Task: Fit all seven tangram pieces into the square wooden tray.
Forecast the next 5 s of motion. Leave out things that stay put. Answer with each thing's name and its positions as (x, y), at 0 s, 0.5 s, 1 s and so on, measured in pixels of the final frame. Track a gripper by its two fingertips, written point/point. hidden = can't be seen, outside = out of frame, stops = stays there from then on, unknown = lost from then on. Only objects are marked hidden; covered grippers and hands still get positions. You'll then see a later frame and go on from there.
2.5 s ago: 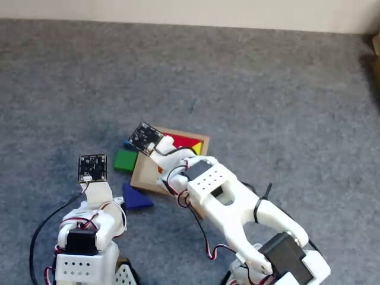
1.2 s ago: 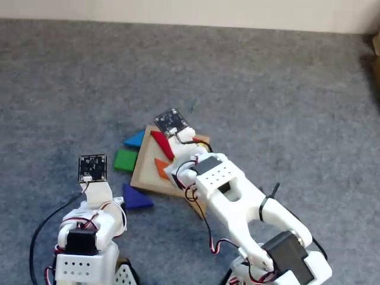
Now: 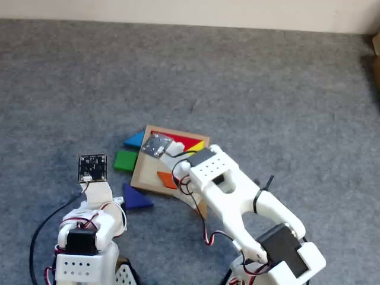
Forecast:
right gripper: (196, 208)/(194, 180) (194, 198)/(205, 180) (196, 214)/(211, 201) (193, 218)/(210, 202) (191, 221)/(208, 203) (192, 222)/(208, 203) (194, 222)/(208, 204) (195, 222)/(208, 203) (196, 220)/(208, 203) (196, 218)/(208, 203) (196, 216)/(207, 203)

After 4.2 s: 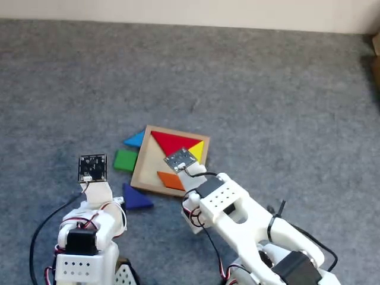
right gripper: (196, 220)/(208, 203) (196, 218)/(208, 203) (196, 215)/(207, 203) (196, 214)/(207, 202) (195, 213)/(207, 202) (195, 213)/(207, 203) (197, 214)/(208, 204) (201, 212)/(212, 201) (198, 196)/(208, 186) (180, 172)/(188, 162) (174, 175)/(179, 163)

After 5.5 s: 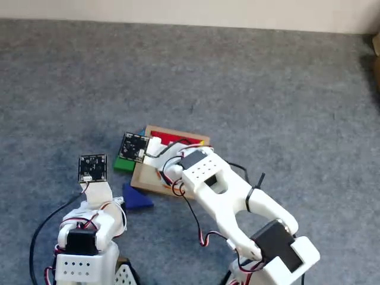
square wooden tray: (172, 162) (172, 162) (172, 162) (178, 168) (183, 173) stops
large red triangle: (175, 144) (175, 144) (175, 144) (178, 150) (181, 154) stops
large yellow triangle: (191, 163) (191, 163) (191, 163) (197, 166) (202, 169) hidden (202, 169) stops
orange parallelogram: (175, 181) (174, 181) (174, 182) (185, 187) (194, 191) stops
left gripper: (106, 192)/(100, 192) (106, 192)/(100, 192) (106, 192)/(100, 192) (106, 192)/(100, 192) (106, 192)/(100, 192) (106, 192)/(100, 192) (106, 192)/(100, 192) (106, 192)/(100, 192) (111, 191)/(104, 191) (124, 178)/(114, 179) (126, 161)/(114, 161)
right gripper: (172, 176)/(176, 164) (169, 174)/(176, 163) (167, 173)/(175, 163) (176, 177)/(185, 168) (190, 178)/(198, 168) (216, 173)/(224, 166) (245, 179)/(253, 176) (251, 188)/(260, 186) (256, 190)/(264, 189) (257, 192)/(265, 190) (259, 191)/(267, 190)

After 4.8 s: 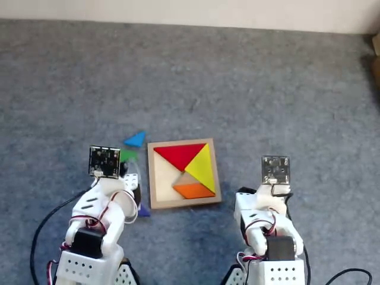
green square: (126, 160) (126, 160) (126, 160) (126, 160) (126, 160) (126, 161) (132, 155) (149, 161) (166, 167) (169, 174) (169, 176)
left gripper: (131, 160)/(121, 163) (117, 163)/(103, 159) (111, 167)/(92, 157) (131, 175)/(107, 163) (137, 172)/(115, 159) (137, 171)/(116, 159) (142, 163)/(122, 152) (158, 171)/(140, 157) (174, 178)/(157, 163) (182, 184)/(160, 165) (174, 179)/(158, 166)

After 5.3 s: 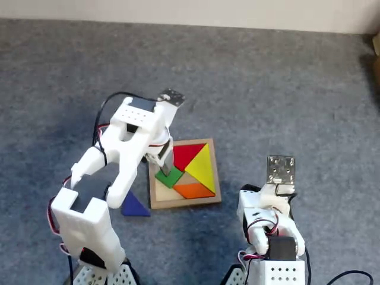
small light blue triangle: hidden hidden hidden hidden (136, 140) (136, 140) (134, 141) (134, 140) (134, 139) (136, 140) (146, 146)
left gripper: (167, 175)/(156, 166) (170, 166)/(158, 159) (174, 157)/(160, 150) (160, 150)/(144, 140) (145, 142)/(128, 129) (144, 147)/(128, 134) (142, 149)/(127, 136) (142, 145)/(127, 134) (142, 141)/(127, 133) (144, 139)/(129, 133) (158, 145)/(140, 139)

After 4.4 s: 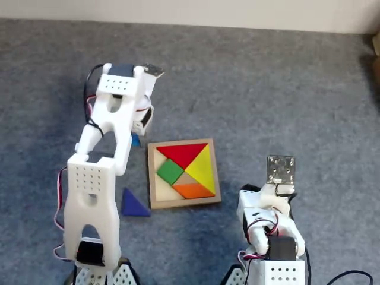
small light blue triangle: (134, 139) (144, 145) (154, 151) (156, 153) (158, 157) (158, 157) (158, 159) (158, 162) stops
left gripper: (141, 138)/(127, 132) (155, 144)/(138, 137) (169, 150)/(149, 143) (174, 154)/(152, 146) (179, 159)/(154, 151) (167, 151)/(150, 145) (158, 145)/(147, 143) (155, 149)/(147, 147) (151, 148)/(145, 146) (146, 152)/(141, 150) (135, 159)/(130, 157)

